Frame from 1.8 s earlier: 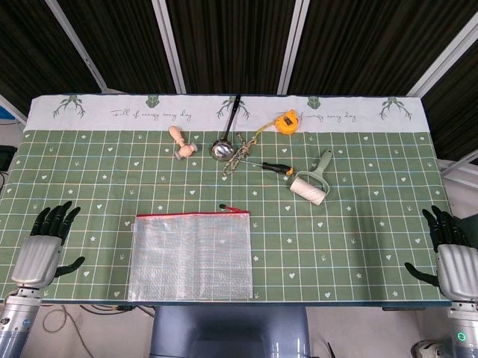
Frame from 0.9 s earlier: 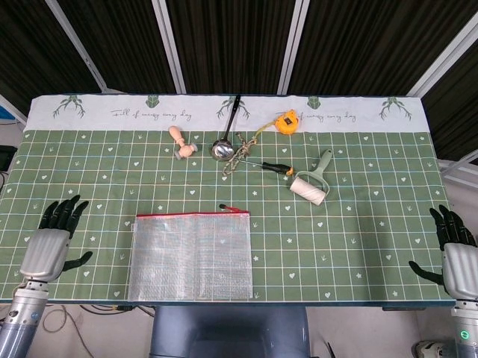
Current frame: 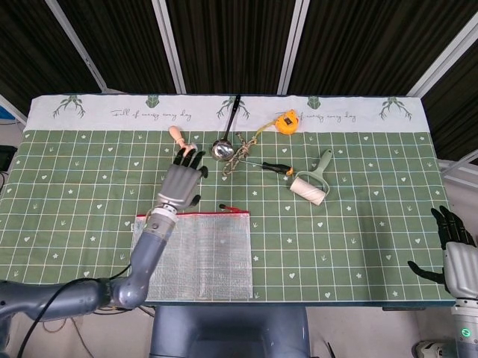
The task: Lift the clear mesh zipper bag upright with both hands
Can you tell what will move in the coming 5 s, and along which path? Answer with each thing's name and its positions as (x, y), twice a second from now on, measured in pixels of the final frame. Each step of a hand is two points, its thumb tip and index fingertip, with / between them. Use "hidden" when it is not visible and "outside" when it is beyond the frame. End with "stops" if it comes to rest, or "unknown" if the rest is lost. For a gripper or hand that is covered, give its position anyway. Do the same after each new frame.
clear mesh bag with red zipper: (191, 257) (191, 257) (191, 257) (191, 257) (191, 257) (191, 257) (191, 257) (191, 254) (208, 240) (214, 234) (217, 229)
left robot hand: (199, 196)/(206, 177) (222, 201)/(225, 183) (226, 205)/(230, 192) (225, 206)/(228, 196) (224, 207)/(227, 201) (225, 207)/(226, 204) (229, 204)/(230, 201) (238, 194)/(240, 191) (249, 180)/(253, 175) (249, 171)/(252, 167) (247, 166)/(251, 163)
right robot hand: (409, 262)/(432, 208) (409, 261)/(434, 208) (411, 261)/(436, 208) (411, 261)/(437, 208) (411, 261)/(438, 208) (411, 261)/(438, 208) (410, 261)/(437, 208) (409, 261)/(436, 209) (395, 250)/(423, 202) (358, 224)/(374, 191) (312, 201)/(323, 178)

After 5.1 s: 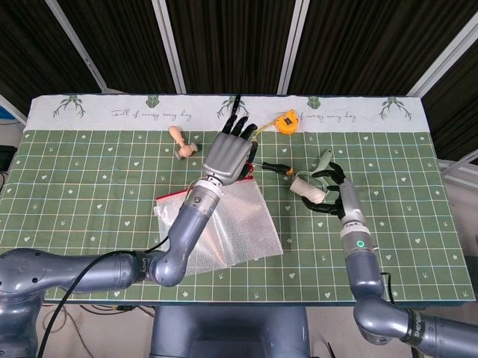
clear mesh bag with red zipper: (217, 228) (220, 225) (220, 225) (221, 225) (221, 225) (222, 224) (222, 224) (223, 224) (224, 223) (227, 219) (232, 213)
left robot hand: (247, 165)/(250, 162) (247, 163)/(250, 159) (247, 163)/(250, 159) (248, 162)/(251, 158) (247, 161)/(250, 158) (248, 161)/(251, 158) (248, 160)/(250, 157) (247, 160)/(249, 157) (242, 160)/(244, 157) (233, 163)/(235, 159) (224, 164)/(226, 160)
right robot hand: (302, 197)/(312, 175) (278, 188)/(285, 172) (264, 183)/(269, 174) (257, 182)/(261, 173) (257, 179)/(259, 174) (254, 177)/(256, 173) (252, 177)/(254, 173) (250, 177)/(252, 173) (250, 176)/(253, 172) (251, 172)/(254, 169) (255, 167)/(258, 163)

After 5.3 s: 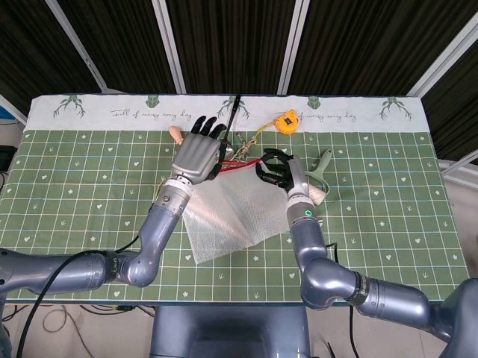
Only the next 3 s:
clear mesh bag with red zipper: (236, 209) (234, 202) (232, 190) (234, 181) (241, 174) (247, 177) (249, 186)
left robot hand: (220, 165)/(221, 160) (208, 163)/(209, 159) (187, 163)/(188, 158) (162, 161)/(163, 157) (143, 158)/(143, 154) (143, 166)/(145, 148) (144, 175)/(147, 125)
right robot hand: (258, 163)/(261, 159) (265, 158)/(269, 154) (280, 152)/(285, 149) (297, 149)/(301, 146) (308, 146)/(311, 143) (308, 150)/(310, 141) (299, 166)/(336, 127)

